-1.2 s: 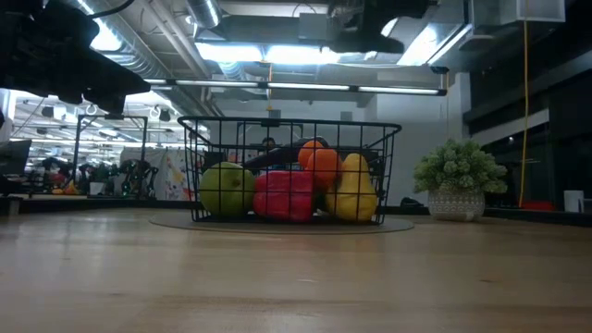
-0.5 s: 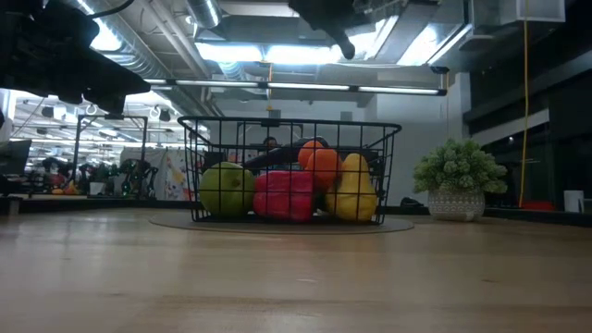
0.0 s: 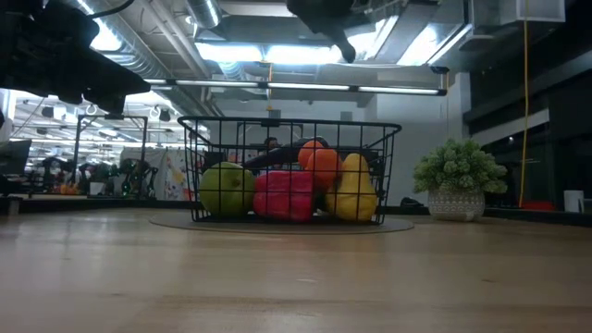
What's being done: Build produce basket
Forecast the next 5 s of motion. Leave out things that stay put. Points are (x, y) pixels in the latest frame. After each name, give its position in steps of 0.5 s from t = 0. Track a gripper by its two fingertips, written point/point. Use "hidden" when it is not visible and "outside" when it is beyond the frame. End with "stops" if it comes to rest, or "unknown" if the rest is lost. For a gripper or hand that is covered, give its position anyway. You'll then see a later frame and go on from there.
dark green cucumber: (324, 26) (297, 56) (292, 69) (275, 143) (272, 161) stops
robot's right gripper: (320, 22)/(316, 30) (291, 52)/(289, 59) (286, 74)/(284, 80) (283, 68)/(283, 83) (302, 78)/(302, 94) (318, 78)/(318, 94) (353, 43)/(350, 63) outside/(382, 3) outside/(429, 18) outside/(447, 16) (470, 55)/(454, 71)

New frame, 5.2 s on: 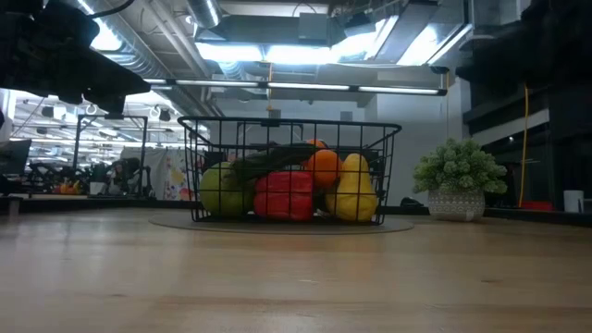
robot's right gripper: (472, 59)/(457, 73) (470, 102)/(456, 109) (470, 100)/(456, 110) (474, 66)/(459, 81) (475, 72)/(460, 86) (476, 64)/(461, 79) stops

